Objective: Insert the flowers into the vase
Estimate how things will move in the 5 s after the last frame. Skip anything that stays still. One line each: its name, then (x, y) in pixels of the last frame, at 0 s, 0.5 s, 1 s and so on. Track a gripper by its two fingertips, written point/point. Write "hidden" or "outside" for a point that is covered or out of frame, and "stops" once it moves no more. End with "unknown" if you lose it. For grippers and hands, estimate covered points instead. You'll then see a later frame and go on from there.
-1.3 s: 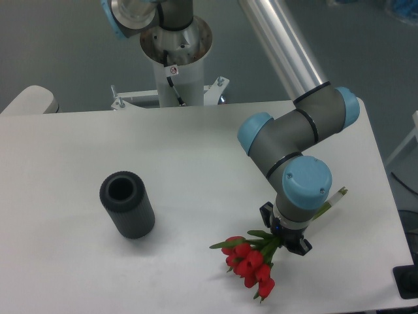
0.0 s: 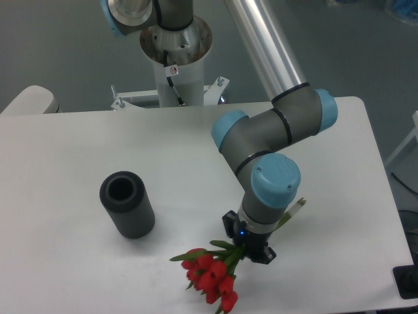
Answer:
red tulip bouquet: (226, 265) (180, 279) (133, 256) (93, 211) (87, 173) (84, 152) (85, 147) (87, 148) (93, 154) (101, 164) (106, 173)
gripper: (241, 253)/(239, 251) (201, 269)/(200, 267) (157, 254)/(155, 252) (112, 221)/(110, 218) (98, 184)/(96, 181) (91, 174)/(88, 170) (92, 172)/(90, 167) (94, 173)/(90, 166) (96, 177)/(92, 169) (110, 186)/(103, 175) (124, 197)/(110, 172)

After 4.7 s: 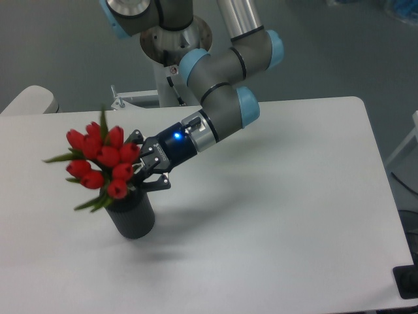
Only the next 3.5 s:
red tulip bouquet: (106, 169) (106, 177) (101, 184) stops
gripper: (116, 190)/(108, 175) (138, 200)/(118, 166) (160, 202)/(137, 169) (209, 206)/(180, 175) (282, 227)/(247, 200) (310, 241)/(276, 216) (315, 245)/(283, 220) (310, 251)/(282, 223)

